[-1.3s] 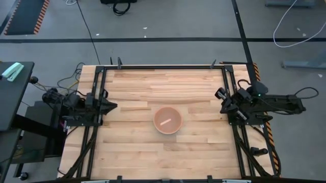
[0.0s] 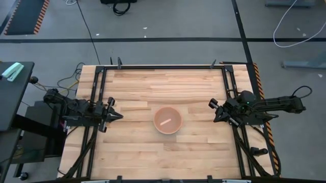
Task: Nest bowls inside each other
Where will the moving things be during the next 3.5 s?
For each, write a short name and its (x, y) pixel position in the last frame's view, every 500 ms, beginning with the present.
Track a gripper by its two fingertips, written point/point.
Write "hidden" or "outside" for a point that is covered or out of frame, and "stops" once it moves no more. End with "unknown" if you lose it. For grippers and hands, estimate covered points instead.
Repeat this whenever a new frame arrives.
robot's left gripper: (123, 116)/(123, 117) (124, 117)/(123, 118) (126, 116)/(125, 118) (127, 112)/(127, 113) stops
robot's right gripper: (214, 121)/(213, 121) (214, 122)/(213, 121) (210, 125)/(209, 125) (208, 124)/(208, 124) (211, 117)/(211, 117) (219, 116)/(219, 116) (220, 118)/(220, 117) (211, 119)/(210, 119)

